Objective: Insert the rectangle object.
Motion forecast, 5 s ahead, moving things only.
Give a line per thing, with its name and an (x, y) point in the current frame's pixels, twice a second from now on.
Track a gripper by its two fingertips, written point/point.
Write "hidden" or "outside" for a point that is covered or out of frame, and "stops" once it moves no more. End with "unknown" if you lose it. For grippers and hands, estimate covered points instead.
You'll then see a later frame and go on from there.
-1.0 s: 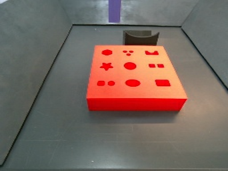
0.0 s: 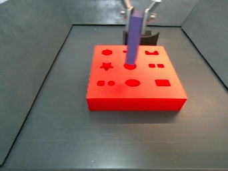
purple rectangular block: (134, 39) (135, 41) (137, 47) (142, 54) (155, 57) (161, 59) (167, 57) (173, 56) (169, 63) (169, 64) (166, 75)
gripper: (143, 32)/(125, 29) (145, 37)/(129, 31) (145, 44)/(132, 37) (147, 53)/(139, 44) (159, 56)/(154, 48) (165, 58)/(161, 50) (171, 58)/(166, 48) (177, 56)/(172, 47) (173, 62)/(168, 53) (173, 63)/(167, 54) (170, 75)/(166, 65)

